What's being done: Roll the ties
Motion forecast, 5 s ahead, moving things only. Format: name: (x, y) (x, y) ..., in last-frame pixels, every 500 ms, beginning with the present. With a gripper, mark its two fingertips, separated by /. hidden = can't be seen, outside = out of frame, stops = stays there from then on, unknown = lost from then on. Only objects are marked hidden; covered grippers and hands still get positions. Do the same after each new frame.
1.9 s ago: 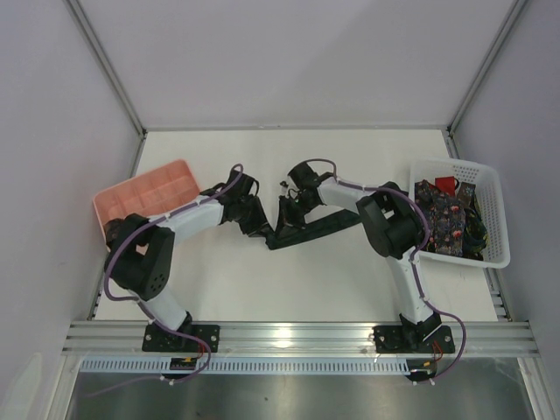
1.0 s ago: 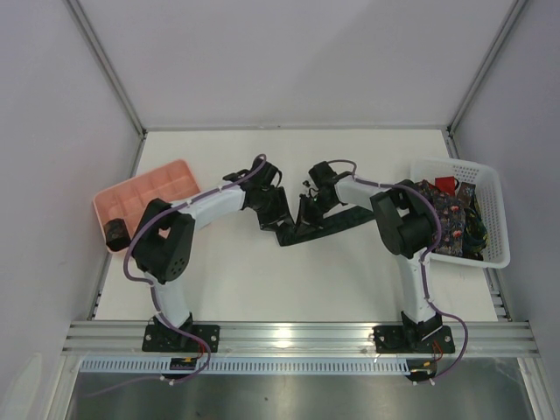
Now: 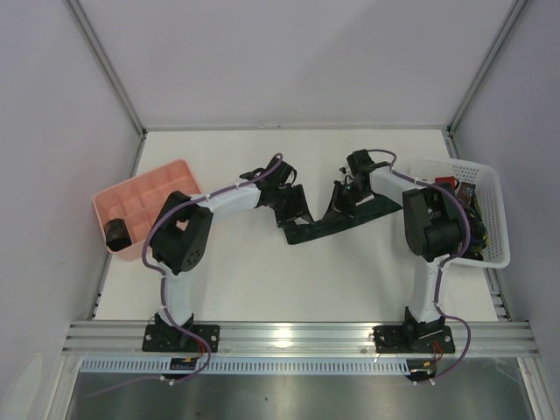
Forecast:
robot's left gripper: (299, 229)/(313, 223) (299, 223)/(315, 218) (283, 194)/(289, 192) (289, 218)/(294, 217) (286, 228)/(292, 227) (259, 209)/(276, 207) (262, 241)/(276, 235) (272, 240)/(284, 232) (273, 240)/(285, 231) (272, 245)/(285, 234) (266, 225)/(279, 219)
robot's right gripper: (323, 222)/(323, 222) (322, 229)/(322, 229) (316, 249)/(316, 249) (306, 244)/(306, 244) (300, 241)/(300, 241) (318, 236)/(318, 236) (299, 218)/(307, 219) (297, 222)/(304, 223) (292, 226)/(297, 228) (291, 226)/(296, 228) (307, 218)/(311, 220)

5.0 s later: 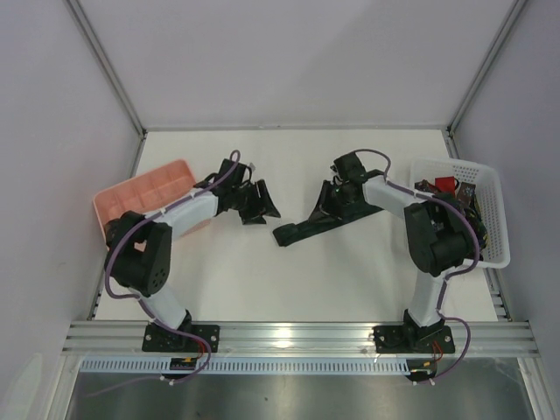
dark green tie: (337, 218) (337, 218) (336, 217) (336, 217) (333, 218) (328, 222) (324, 225) stops
robot's left gripper: (266, 222)/(279, 216) (274, 221)/(277, 220) (279, 230)/(282, 229) (265, 225)/(276, 222) (245, 225)/(264, 220) (242, 238)/(260, 230) (240, 259)/(258, 246) (244, 263)/(259, 248) (247, 263)/(261, 247) (261, 247)/(276, 233) (264, 242)/(275, 232)
robot's right gripper: (309, 220)/(311, 221) (296, 250)/(296, 250) (286, 243)/(286, 243) (298, 249)/(298, 249) (314, 207)/(314, 207) (302, 223)/(302, 223) (291, 224)/(296, 224) (270, 240)/(273, 240) (276, 241)/(279, 241) stops

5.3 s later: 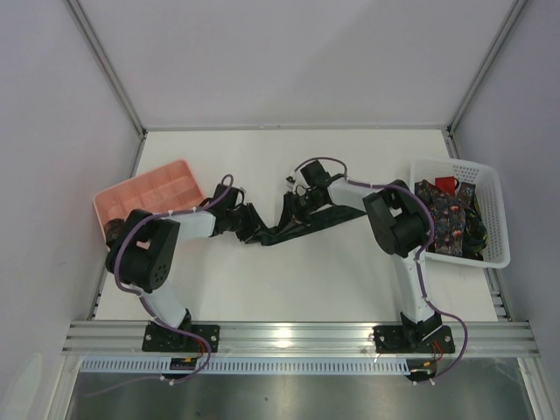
dark green tie: (323, 220) (319, 221) (312, 225) (317, 223) (316, 223) (315, 223) (315, 221) (315, 219) (317, 217) stops
robot's left gripper: (268, 238)/(272, 235) (259, 240)/(264, 237) (251, 243)/(256, 241) (260, 238)/(265, 236) (257, 239)/(261, 238) (255, 239)/(260, 238) (252, 240)/(264, 237) (258, 237)/(271, 233) (265, 231)/(277, 227) (269, 230)/(285, 225) (269, 227)/(285, 221)
robot's right gripper: (277, 233)/(280, 234) (273, 234)/(274, 234) (264, 241)/(264, 241) (266, 239)/(266, 239) (275, 237)/(275, 237) (267, 236)/(267, 236) (262, 236)/(262, 236) (265, 231)/(265, 231) (273, 231)/(273, 231) (292, 221)/(292, 221) (292, 220)/(292, 220)

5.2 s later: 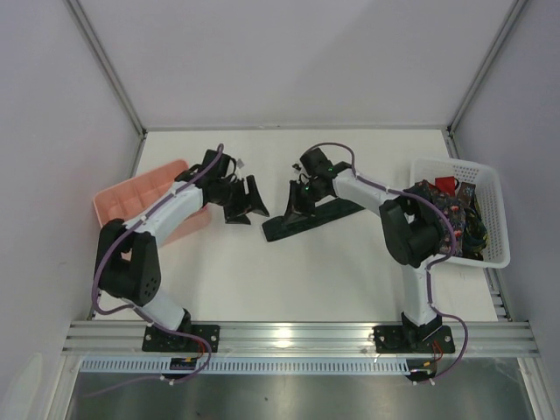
robot's left gripper: (251, 223)/(268, 215) (247, 240)/(265, 229) (256, 242)/(272, 230) (267, 237)/(282, 225) (272, 231)/(280, 225) (269, 232)/(275, 227) (267, 231)/(274, 226) (282, 218)/(289, 213) (287, 221)/(294, 216) (286, 219)/(300, 210) (264, 227)/(278, 216)
robot's right gripper: (284, 223)/(284, 223) (281, 222)/(281, 222) (287, 220)/(287, 220) (288, 220)/(288, 220) (287, 221)/(287, 221) (279, 228)/(279, 228) (277, 228)/(277, 228) (287, 228)/(287, 228) (301, 225)/(301, 225) (310, 220)/(310, 220) (295, 217)/(296, 217)

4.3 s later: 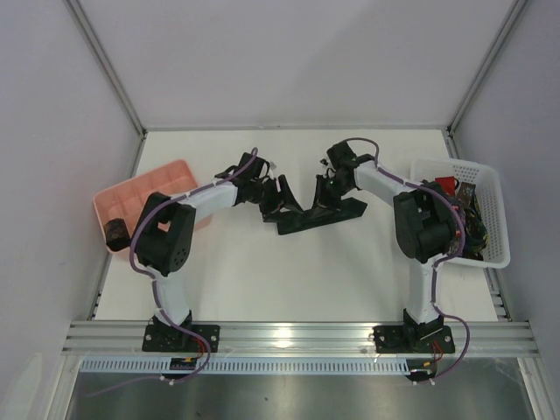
dark green tie: (319, 216) (319, 216) (317, 216) (316, 214) (316, 213) (314, 214) (312, 214) (310, 214) (309, 214) (306, 212) (299, 209)
robot's left gripper: (289, 221)/(302, 212) (269, 218)/(282, 209) (264, 229)/(279, 218) (266, 227)/(281, 217) (266, 220)/(282, 212) (268, 219)/(284, 212) (269, 219)/(282, 213) (268, 218)/(280, 212) (268, 218)/(281, 211) (264, 216)/(278, 209) (263, 209)/(277, 201)
robot's right gripper: (310, 217)/(310, 217) (298, 220)/(298, 220) (297, 222)/(297, 222) (300, 215)/(300, 215) (296, 215)/(302, 216) (291, 215)/(301, 219) (287, 213)/(297, 217) (284, 212)/(293, 216) (283, 213)/(287, 215) (284, 212)/(286, 213) (279, 200)/(287, 204)

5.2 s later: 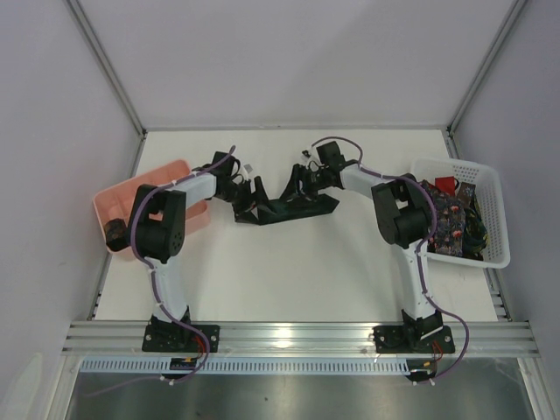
dark green tie: (296, 208) (301, 207) (304, 207) (304, 207) (307, 208) (309, 208) (309, 208) (304, 211) (308, 211) (313, 211) (316, 210)
robot's left gripper: (259, 222)/(275, 212) (255, 221)/(271, 212) (262, 195)/(269, 191) (276, 190)/(277, 189) (286, 208)/(288, 207) (261, 201)/(265, 199) (270, 227)/(273, 225) (272, 230)/(275, 229) (261, 234)/(270, 230) (264, 194)/(287, 195) (293, 192)/(310, 209)
robot's right gripper: (280, 201)/(289, 206) (291, 200)/(300, 208) (301, 196)/(307, 201) (315, 213)/(315, 213) (327, 208)/(327, 208) (312, 194)/(312, 194) (307, 202)/(307, 202) (292, 213)/(292, 213) (302, 209)/(303, 210) (309, 206)/(321, 213) (325, 196)/(335, 205)

